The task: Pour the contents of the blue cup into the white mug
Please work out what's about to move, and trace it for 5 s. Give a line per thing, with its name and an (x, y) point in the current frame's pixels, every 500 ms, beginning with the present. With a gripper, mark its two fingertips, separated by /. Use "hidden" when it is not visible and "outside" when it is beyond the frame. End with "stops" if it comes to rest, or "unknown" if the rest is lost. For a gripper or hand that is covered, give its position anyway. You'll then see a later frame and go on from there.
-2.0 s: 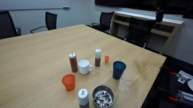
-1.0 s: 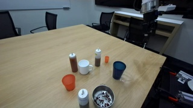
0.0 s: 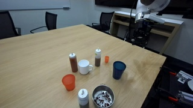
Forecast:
gripper: (143, 47)/(134, 45) (138, 50)/(128, 46) (135, 53)/(125, 48) (132, 63)/(120, 58) (131, 65)/(119, 59) (130, 67)/(118, 61) (127, 66)/(116, 60) (125, 65)/(114, 60) (126, 68)/(115, 62) (125, 69)/(114, 64) (122, 72)/(111, 66)

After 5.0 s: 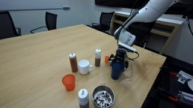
blue plastic cup: (117, 71) (117, 71) (117, 71) (117, 69) (118, 64) (117, 58) (115, 53) (114, 49) (112, 49) (110, 49) (109, 49)
gripper: (122, 72)/(111, 66) (122, 73)/(111, 68) (122, 75)/(111, 70) (122, 73)/(112, 68) (124, 67)/(112, 63) (123, 60)/(110, 57) (122, 53)/(109, 50) (119, 53)/(106, 51) (116, 53)/(104, 50) stops

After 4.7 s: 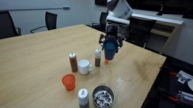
blue plastic cup: (110, 49) (108, 50) (105, 50) (104, 50) (98, 52) (97, 56) (98, 57) (97, 58) (94, 56) (93, 56) (92, 57)
gripper: (116, 53)/(103, 50) (113, 53)/(101, 51) (110, 53)/(98, 51) (110, 53)/(98, 51) (102, 54)/(93, 51) (99, 58)/(92, 55) (100, 59)/(94, 56) (100, 60)/(93, 58) (96, 59)/(90, 56) (95, 58)/(89, 56) (94, 59)/(88, 57)

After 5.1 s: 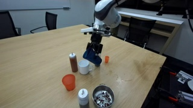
blue plastic cup: (92, 57) (92, 57) (93, 57) (94, 56) (95, 57) (95, 57) (95, 56) (95, 56) (96, 56) stops
gripper: (94, 59)/(88, 57) (94, 59)/(88, 57) (95, 60)/(88, 57) (95, 58)/(90, 56) (97, 58)/(92, 57) (96, 58)/(91, 57) (96, 59)/(91, 58) (96, 57)/(91, 57) (96, 57)/(91, 57) (97, 57)/(92, 57) (98, 57)/(93, 56)

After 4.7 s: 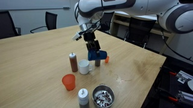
blue plastic cup: (97, 55) (97, 56) (96, 56) (95, 56) (92, 55) (88, 54) (81, 52) (75, 52) (72, 53) (69, 52) (69, 52)
squeeze bottle of red sauce: (74, 63) (74, 63) (74, 63) (74, 63) (74, 63) (74, 63) (73, 63) (67, 65) (61, 67) stops
half-full squeeze bottle of brown sauce: (98, 58) (98, 58) (98, 58) (98, 58) (96, 57) (94, 57) (93, 57) stops
gripper: (98, 57)/(93, 56) (98, 57)/(93, 56) (98, 58)/(92, 56) (97, 58)/(92, 56) (94, 58)/(88, 56) (89, 57)/(84, 54) (82, 54)/(78, 51) (74, 56)/(71, 52) (71, 54)/(69, 50) (68, 53)/(66, 48) (70, 55)/(67, 49)

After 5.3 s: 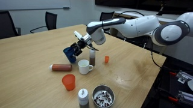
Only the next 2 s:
gripper: (71, 57)/(68, 52) (71, 57)/(68, 52) (71, 58)/(68, 52) (72, 58)/(69, 52) (73, 55)/(71, 49)

